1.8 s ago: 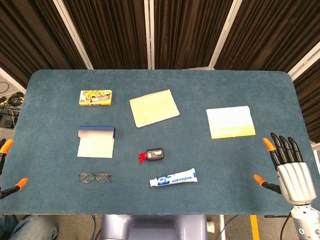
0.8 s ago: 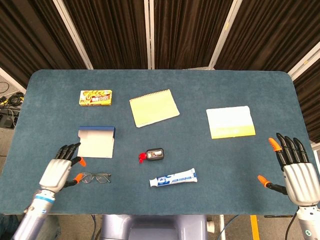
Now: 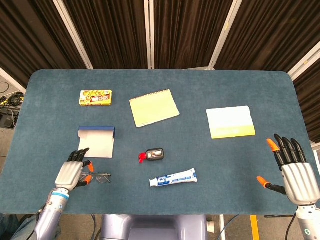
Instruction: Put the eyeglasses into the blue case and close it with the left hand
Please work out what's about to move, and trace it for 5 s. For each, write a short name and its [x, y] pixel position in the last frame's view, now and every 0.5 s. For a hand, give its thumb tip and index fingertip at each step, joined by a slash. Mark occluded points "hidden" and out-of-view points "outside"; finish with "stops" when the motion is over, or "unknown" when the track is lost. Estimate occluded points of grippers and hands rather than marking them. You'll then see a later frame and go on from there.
wire-frame eyeglasses: [94, 178] [94, 178] [95, 177] [95, 175] [95, 155] [95, 140] [97, 138] [98, 140] [99, 140] [99, 136] [98, 135]
left robot hand: [91, 176]/[93, 172] [95, 177]/[97, 173] [95, 177]/[96, 174] [94, 175]/[95, 174] [93, 155]/[93, 153] [94, 140]/[94, 138] [96, 138]/[99, 122] [96, 141]/[97, 112] [98, 143]/[100, 111] [100, 136]/[103, 105] [97, 134]/[100, 103]

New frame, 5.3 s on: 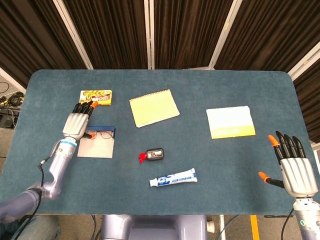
wire-frame eyeglasses: [98, 134] [98, 134] [98, 134] [98, 134] [98, 134] [98, 134] [99, 132] [100, 130] [99, 136] [97, 145] [93, 152]
blue glasses case: [97, 142] [97, 142] [97, 142] [97, 142] [97, 142] [96, 142] [97, 138] [98, 134] [98, 138] [96, 145] [93, 151]
left robot hand: [95, 134]/[98, 103] [88, 154]/[92, 137] [91, 158]/[94, 145] [95, 159]/[98, 148] [97, 159]/[100, 148] [96, 158]/[98, 149] [94, 153]/[96, 147] [93, 147]/[96, 144] [92, 147]/[94, 145] [89, 149]/[91, 147] [85, 152]/[88, 151]
right robot hand: [259, 173]/[269, 136] [259, 173]/[269, 136] [262, 173]/[274, 135] [263, 173]/[275, 135] [263, 173]/[275, 134] [263, 173]/[274, 135] [262, 173]/[273, 136] stops

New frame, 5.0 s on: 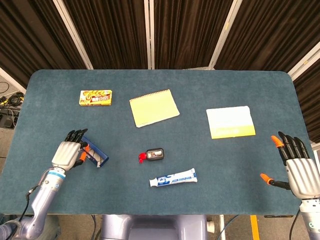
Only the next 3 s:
left robot hand: [85, 152]/[88, 151] [89, 149]/[92, 148] [89, 157]/[94, 125] [86, 161]/[95, 130] [88, 162]/[98, 139] [88, 162]/[95, 148] [82, 156]/[90, 124]

